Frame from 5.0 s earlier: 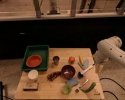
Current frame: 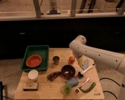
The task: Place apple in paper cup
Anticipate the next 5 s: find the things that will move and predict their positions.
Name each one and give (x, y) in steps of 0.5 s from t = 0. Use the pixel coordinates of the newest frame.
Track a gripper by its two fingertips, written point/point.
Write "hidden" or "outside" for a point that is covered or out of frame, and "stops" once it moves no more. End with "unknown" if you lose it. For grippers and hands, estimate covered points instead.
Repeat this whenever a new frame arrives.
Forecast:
robot's right gripper: (80, 65)/(73, 55) (79, 65)/(72, 55) (78, 64)/(71, 55) (78, 64)/(70, 55) (78, 64)/(69, 56) (78, 64)/(69, 56) (78, 63)/(68, 56) (77, 64)/(69, 56) (77, 64)/(69, 57) (75, 63)/(71, 59) (74, 61)/(73, 61)

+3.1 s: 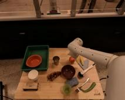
red apple: (72, 60) (72, 60) (72, 60) (72, 60) (72, 60) (71, 60) (70, 60) (68, 60) (67, 60) (66, 61) (64, 61)
robot's right gripper: (78, 63)/(68, 56) (77, 64)/(69, 56) (77, 64)/(69, 57) (75, 62)/(72, 59) (74, 61)/(73, 61) (74, 59)/(73, 59) (73, 57)/(72, 57) (69, 56)/(69, 56) (66, 55)/(66, 55) (66, 56)/(65, 56) (64, 56)/(64, 56)

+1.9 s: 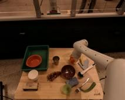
red apple: (72, 60) (71, 60) (70, 60) (68, 60) (67, 60) (66, 61) (64, 61) (63, 61) (62, 61) (61, 61) (59, 61)
robot's right gripper: (74, 61)/(73, 61) (74, 60)/(73, 60) (73, 57)/(72, 57) (70, 56)/(70, 56) (67, 55)/(66, 55) (67, 56)/(66, 56) (64, 56)/(64, 56) (62, 57)/(61, 56) (60, 58)/(59, 57) (59, 59)/(58, 59) (58, 61)/(57, 60)

